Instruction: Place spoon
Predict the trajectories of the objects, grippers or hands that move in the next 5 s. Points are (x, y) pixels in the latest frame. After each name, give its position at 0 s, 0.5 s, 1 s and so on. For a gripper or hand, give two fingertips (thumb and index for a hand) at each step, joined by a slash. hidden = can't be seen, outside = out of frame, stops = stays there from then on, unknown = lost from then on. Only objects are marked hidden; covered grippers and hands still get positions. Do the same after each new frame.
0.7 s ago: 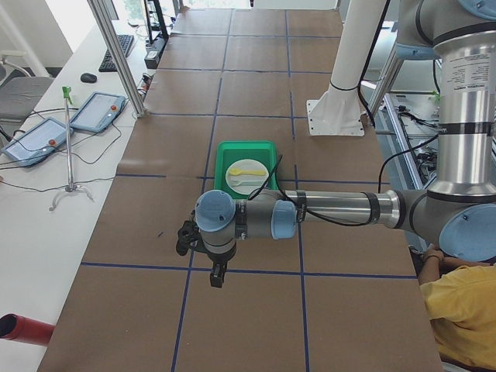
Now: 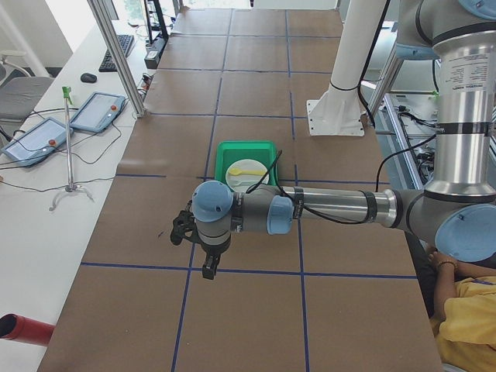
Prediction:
black robot gripper: (208, 279)/(209, 274) (210, 247)/(212, 242) (213, 215)/(214, 211) (218, 187)/(219, 184) (234, 183)/(235, 179) (239, 180)/(240, 176) (243, 177)/(244, 173) (245, 177)/(245, 173) (246, 177)/(246, 173) (247, 175)/(247, 172) (247, 170)/(247, 167)
hand on the right: outside outside outside (457, 252)/(439, 253) (455, 254)/(438, 253) (450, 253)/(435, 254) stops

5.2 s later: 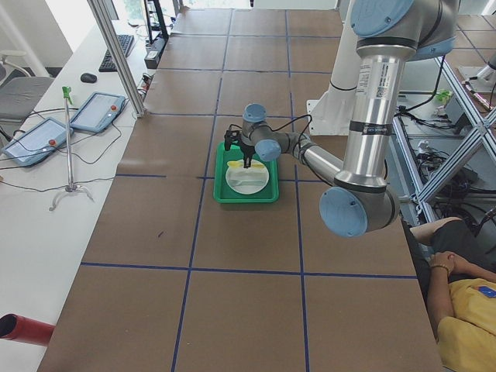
yellow plastic spoon: (246, 164) (246, 157) (246, 150) stops
black robot gripper: (246, 168)/(246, 165) (247, 160)/(248, 157) (248, 152)/(249, 150) (247, 151)/(248, 149) (245, 151)/(247, 148) (244, 150)/(246, 147) (236, 195)/(237, 192) (227, 244)/(228, 240) (219, 288)/(220, 283) stops

